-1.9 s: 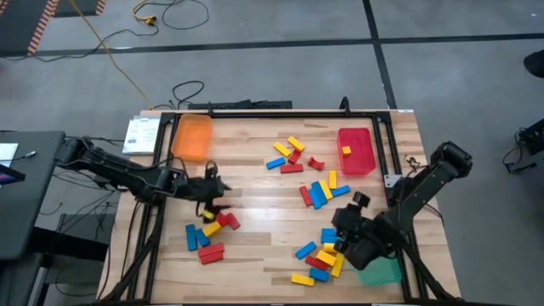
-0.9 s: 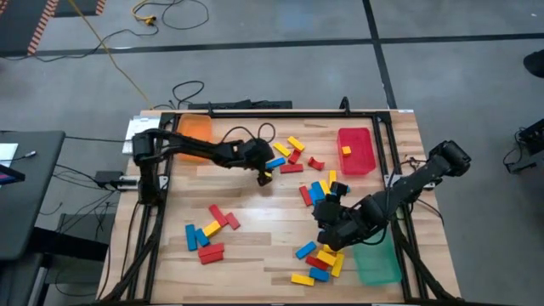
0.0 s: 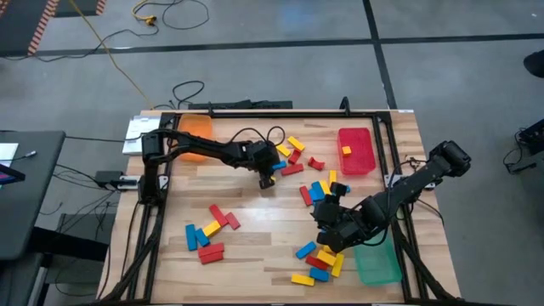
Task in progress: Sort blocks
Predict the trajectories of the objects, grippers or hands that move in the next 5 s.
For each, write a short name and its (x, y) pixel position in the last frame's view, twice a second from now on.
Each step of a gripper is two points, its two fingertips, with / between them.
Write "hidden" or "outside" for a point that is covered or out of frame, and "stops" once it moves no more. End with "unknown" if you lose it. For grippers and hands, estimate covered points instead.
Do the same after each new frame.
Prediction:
blue block: (277, 166) (266, 164) (246, 165) (244, 186) (246, 190) (246, 190) (245, 189) (233, 184) (225, 178) (224, 173) (224, 169)
robot's left gripper: (265, 168)/(266, 173) (261, 162)/(262, 166) (241, 163)/(241, 168) (238, 182)/(237, 187) (240, 186)/(238, 191) (241, 188)/(239, 193) (242, 185)/(241, 194) (226, 157)/(225, 174) (216, 154)/(217, 171) (217, 159)/(216, 176) (216, 160)/(214, 177)
robot's right gripper: (310, 212)/(313, 200) (297, 201)/(302, 189) (275, 191)/(279, 179) (255, 188)/(257, 177) (250, 195)/(251, 184) (250, 193)/(251, 185) (249, 192)/(250, 187) (238, 189)/(239, 183) (229, 180)/(229, 174) (228, 178)/(229, 171) (228, 174)/(229, 168)

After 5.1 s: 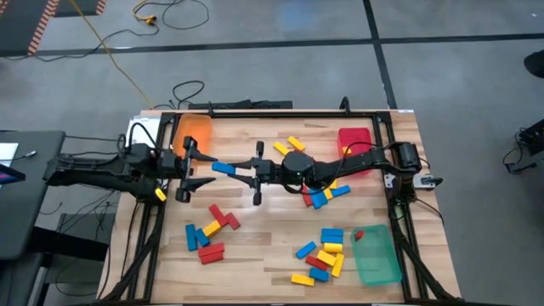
blue block: (224, 168) (224, 168) (224, 168) (224, 168) (221, 155) (201, 130) (197, 121) (198, 119) (200, 121) stops
robot's left gripper: (218, 160)/(216, 178) (226, 163)/(224, 177) (221, 162)/(221, 173) (222, 163)/(221, 170) (222, 155)/(223, 161) (199, 122)/(203, 126) (197, 116)/(201, 118) (199, 117)/(203, 119) (200, 119)/(205, 120) (205, 121)/(210, 122) (206, 121)/(211, 123)
robot's right gripper: (228, 174)/(229, 167) (228, 173)/(229, 167) (228, 174)/(229, 167) (228, 174)/(229, 167) (230, 169)/(232, 158) (235, 173)/(239, 160) (235, 188)/(237, 175) (237, 194)/(238, 181) stops

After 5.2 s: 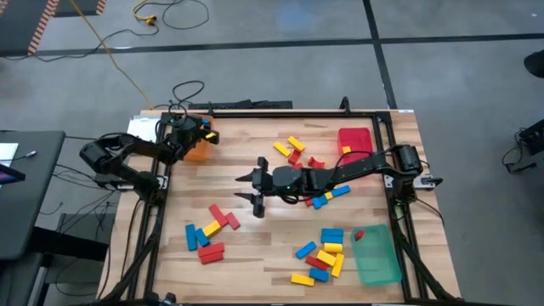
blue block: (204, 123) (208, 126) (212, 128) (217, 131) stops
orange bin: (195, 138) (197, 139) (200, 140) (203, 141) stops
robot's left gripper: (206, 121)/(211, 123) (207, 121)/(215, 124) (211, 123)/(221, 128) (218, 123)/(227, 129) (217, 128)/(226, 138) (222, 143)/(228, 154) (228, 158)/(231, 171) (228, 188)/(226, 202) (225, 201)/(222, 215) (220, 212)/(216, 225) (224, 214)/(221, 228)
robot's right gripper: (234, 193)/(236, 179) (231, 191)/(233, 177) (230, 201)/(231, 187) (230, 201)/(233, 187) (230, 189)/(235, 177) (231, 184)/(237, 173) (243, 192)/(248, 180) (275, 210)/(278, 197) (299, 223)/(300, 209) (324, 230)/(325, 216) (318, 236)/(319, 224)

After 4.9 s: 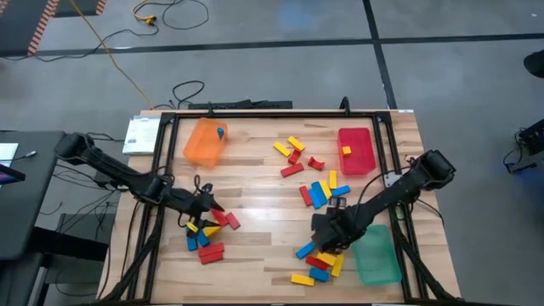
yellow cylinder block: hidden hidden hidden hidden hidden hidden hidden (324, 198) (330, 163) (344, 143) (355, 139)
robot's left gripper: (225, 212)/(221, 226) (226, 216)/(222, 229) (227, 218)/(223, 232) (227, 219)/(223, 232) (227, 219)/(223, 233) (227, 219)/(222, 233) (227, 218)/(223, 232) (232, 213)/(228, 227) (248, 189)/(247, 204) (274, 189)/(273, 204) (279, 189)/(277, 204)
robot's right gripper: (327, 230)/(328, 218) (314, 247)/(312, 235) (313, 248)/(311, 235) (324, 246)/(324, 233) (334, 250)/(335, 239) (330, 253)/(332, 242) (322, 249)/(323, 243) (321, 196)/(325, 189) (324, 161)/(329, 156) (341, 142)/(347, 139) (351, 137)/(357, 136)

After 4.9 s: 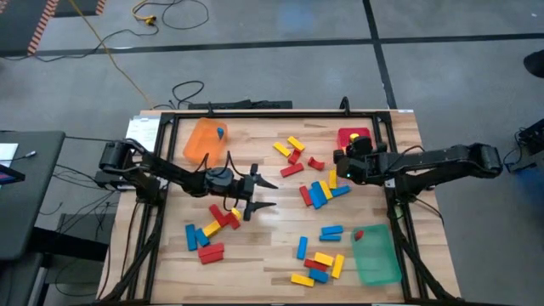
robot's left gripper: (279, 190)/(277, 204) (279, 189)/(277, 204) (279, 191)/(276, 206) (278, 192)/(276, 207) (278, 193)/(275, 208) (276, 196)/(273, 210) (272, 198)/(270, 212) (272, 203)/(268, 217) (267, 201)/(263, 215) (262, 203)/(259, 216) (261, 203)/(259, 216)
robot's right gripper: (350, 138)/(356, 137) (354, 135)/(359, 135) (354, 134)/(360, 134) (351, 133)/(360, 134) (347, 134)/(357, 134) (342, 135)/(354, 134) (339, 132)/(351, 130) (328, 139)/(339, 134) (302, 177)/(310, 166) (277, 192)/(286, 180) (274, 192)/(283, 181)

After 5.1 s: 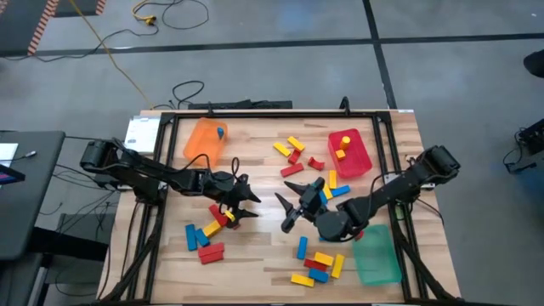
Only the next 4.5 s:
robot's right gripper: (275, 192)/(285, 181) (277, 192)/(287, 182) (277, 194)/(287, 183) (277, 192)/(287, 181) (277, 191)/(287, 181) (278, 190)/(288, 179) (283, 198)/(292, 185) (299, 206)/(307, 193) (308, 213)/(314, 199) (315, 209)/(320, 195)

